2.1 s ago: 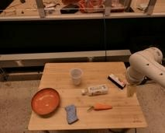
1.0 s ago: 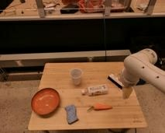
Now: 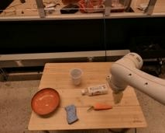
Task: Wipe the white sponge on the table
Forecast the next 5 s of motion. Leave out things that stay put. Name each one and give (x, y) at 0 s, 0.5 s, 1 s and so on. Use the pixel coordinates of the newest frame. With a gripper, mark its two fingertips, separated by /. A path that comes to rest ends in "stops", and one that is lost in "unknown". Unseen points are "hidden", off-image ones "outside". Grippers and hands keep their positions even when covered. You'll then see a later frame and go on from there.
robot's right gripper: (115, 103)/(107, 83) (109, 106)/(99, 86) (105, 109)/(94, 89) (101, 111)/(89, 92) (97, 113)/(85, 95) (94, 114)/(81, 97) (90, 116)/(77, 100) (86, 119)/(73, 103) (85, 120)/(72, 106) (84, 121)/(71, 107) (84, 121)/(70, 108)

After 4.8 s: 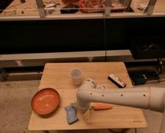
robot's right gripper: (84, 121)/(71, 107) (83, 121)/(70, 108) (82, 120)/(68, 108) (81, 119)/(63, 111) (78, 115)/(59, 118) (78, 113)/(60, 114) (72, 115)/(65, 115) (68, 114)/(66, 113) (66, 113)/(65, 113) (65, 112)/(64, 112) (65, 111)/(64, 111)

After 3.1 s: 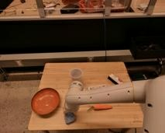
blue-grey sponge: (70, 116) (71, 115) (72, 114) (72, 113) (73, 112) (74, 112) (75, 111) (75, 110) (76, 109) (77, 108) (78, 107)
robot's right gripper: (72, 115)/(66, 115) (67, 113)/(66, 113) (66, 113)/(65, 113) (65, 112)/(64, 112) (66, 110)/(65, 110) (67, 108)/(66, 108) (68, 108)/(67, 108) (71, 107)/(70, 107) (73, 108)/(72, 108) (75, 108)/(74, 108) (78, 107)/(77, 106)

